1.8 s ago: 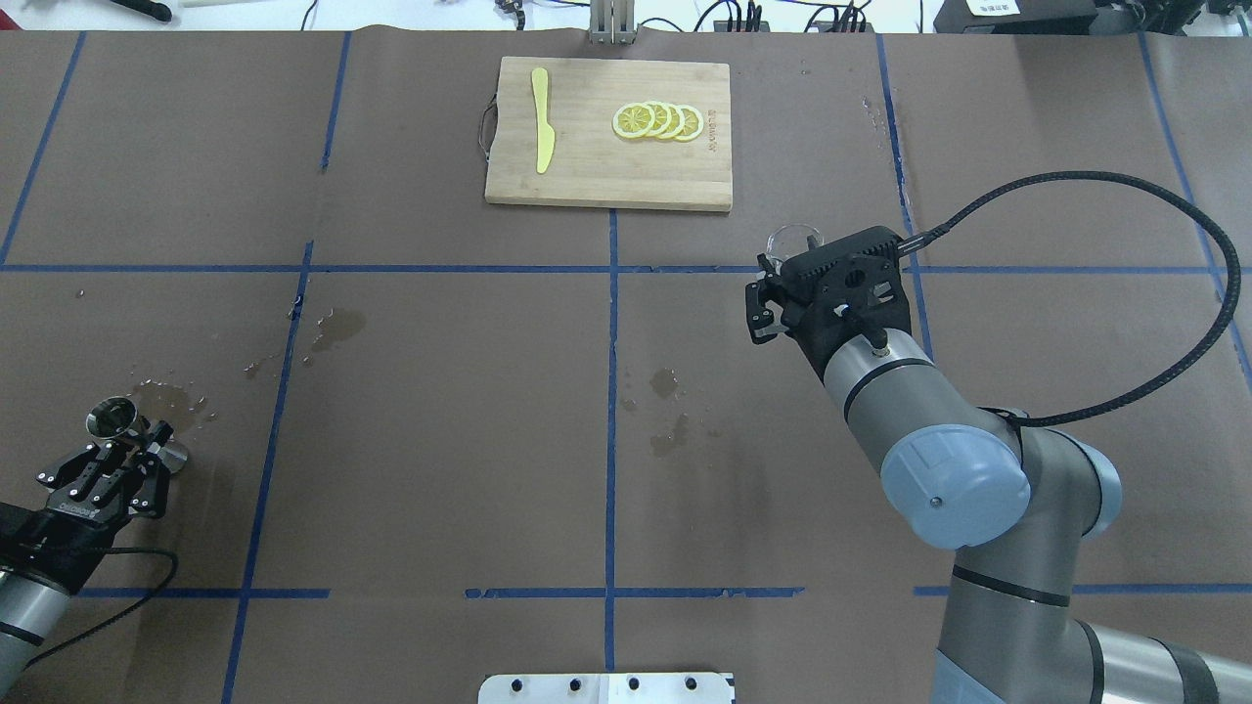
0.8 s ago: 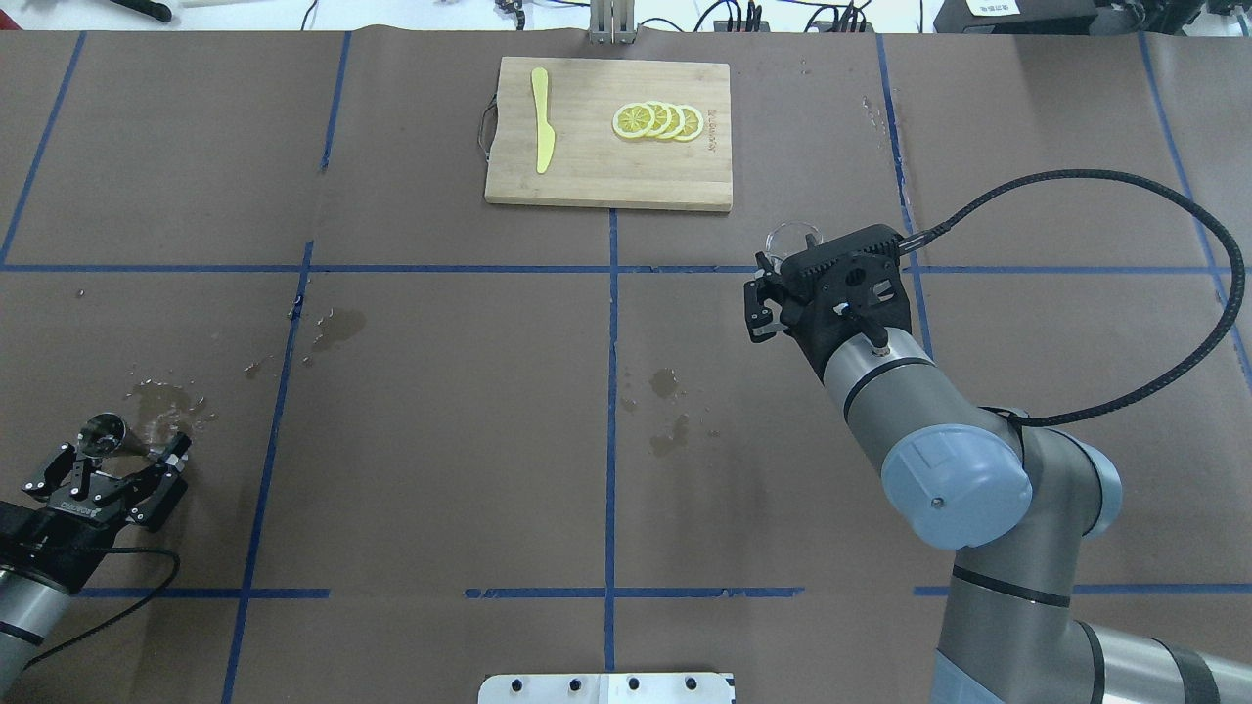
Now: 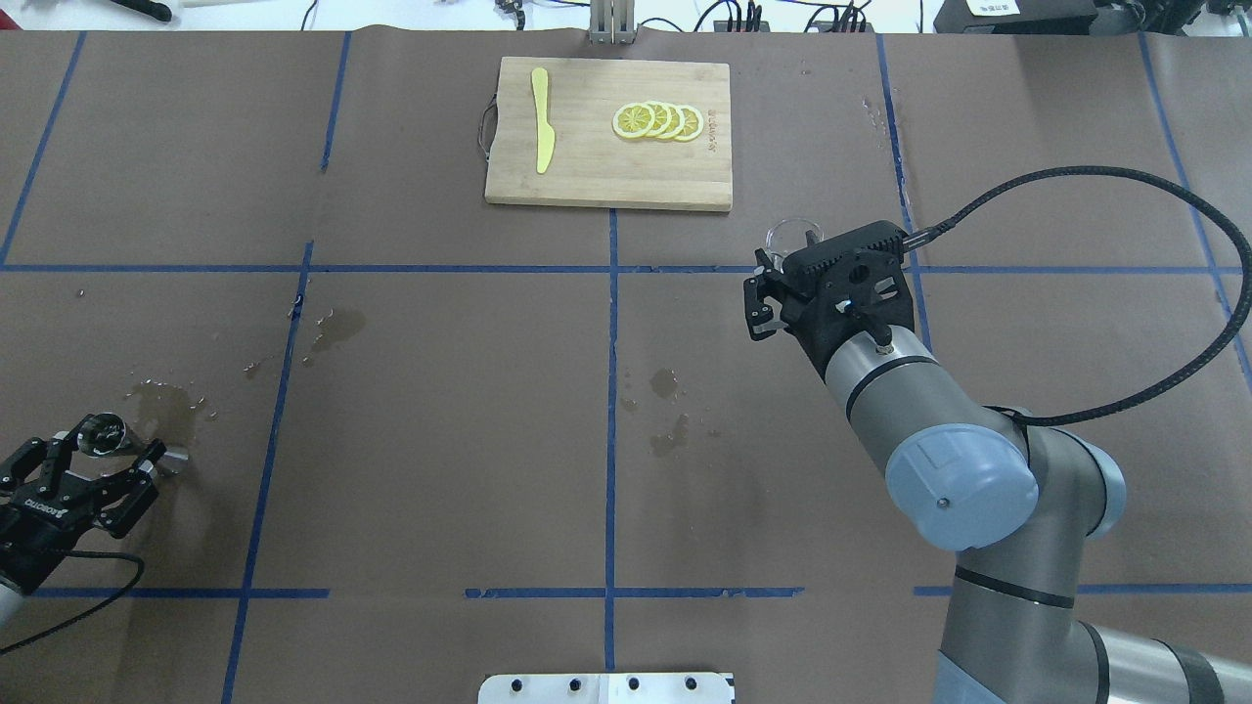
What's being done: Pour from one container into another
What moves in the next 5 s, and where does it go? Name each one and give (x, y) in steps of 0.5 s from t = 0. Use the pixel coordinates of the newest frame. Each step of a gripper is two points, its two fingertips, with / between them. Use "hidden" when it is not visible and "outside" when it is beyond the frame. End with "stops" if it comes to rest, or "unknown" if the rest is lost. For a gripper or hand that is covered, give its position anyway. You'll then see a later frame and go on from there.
clear glass cup: (790, 246) (790, 248) (790, 249) (790, 250) (789, 250) (787, 252) (788, 256) (791, 262) (826, 280) (928, 313) (981, 338)
robot's left gripper: (100, 419)/(162, 443) (107, 432)/(164, 459) (73, 434)/(127, 466) (77, 462)/(126, 499) (22, 487)/(66, 528) outside outside outside outside outside outside
robot's right gripper: (760, 251)/(804, 234) (760, 251)/(804, 234) (760, 253)/(804, 236) (760, 253)/(804, 237) (758, 256)/(802, 239) (755, 258)/(799, 242) (754, 262)/(798, 245) (754, 264)/(797, 248) (791, 283)/(833, 274) (889, 307)/(928, 301) (940, 326)/(977, 326)

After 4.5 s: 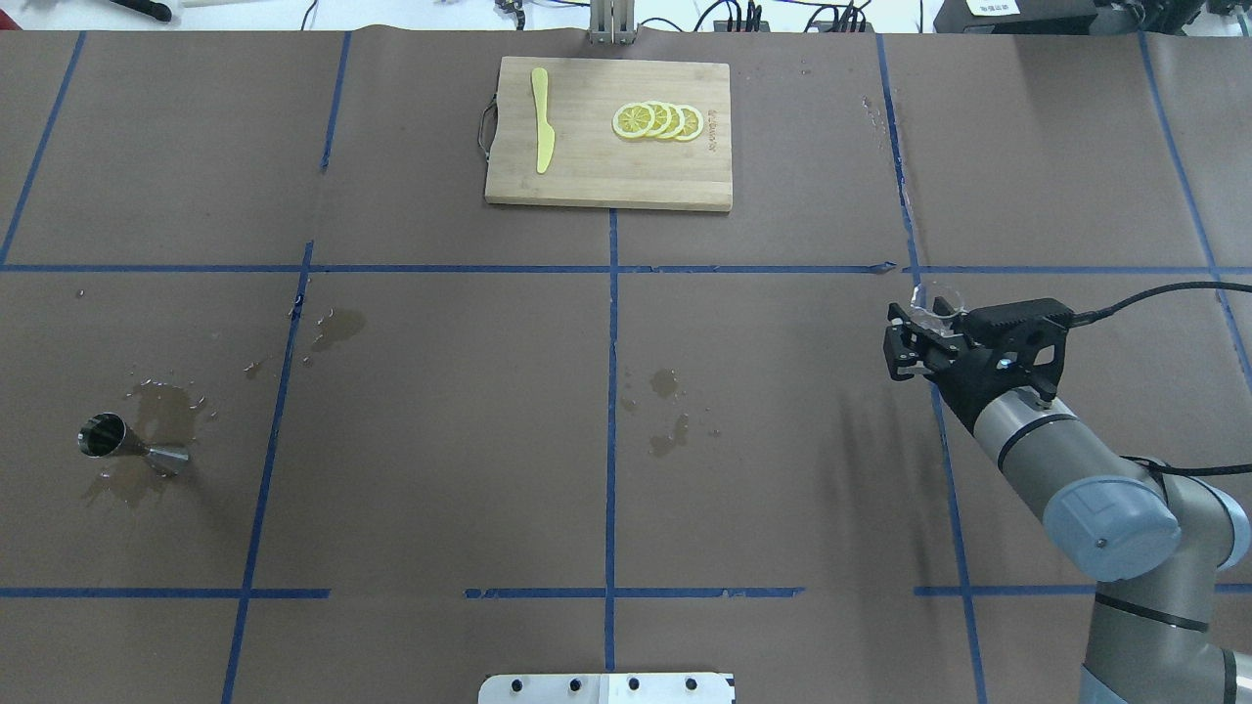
clear glass cup: (935, 315) (981, 340) (974, 380) (969, 393) stops
robot's right gripper: (894, 307)/(934, 302) (941, 328)/(977, 328) (933, 361)/(970, 360) (934, 373)/(971, 371) (935, 377)/(972, 374) (922, 383)/(984, 377) (913, 391)/(982, 384) (967, 422)/(1037, 408) (1021, 441)/(1086, 426) (1197, 341)/outside outside

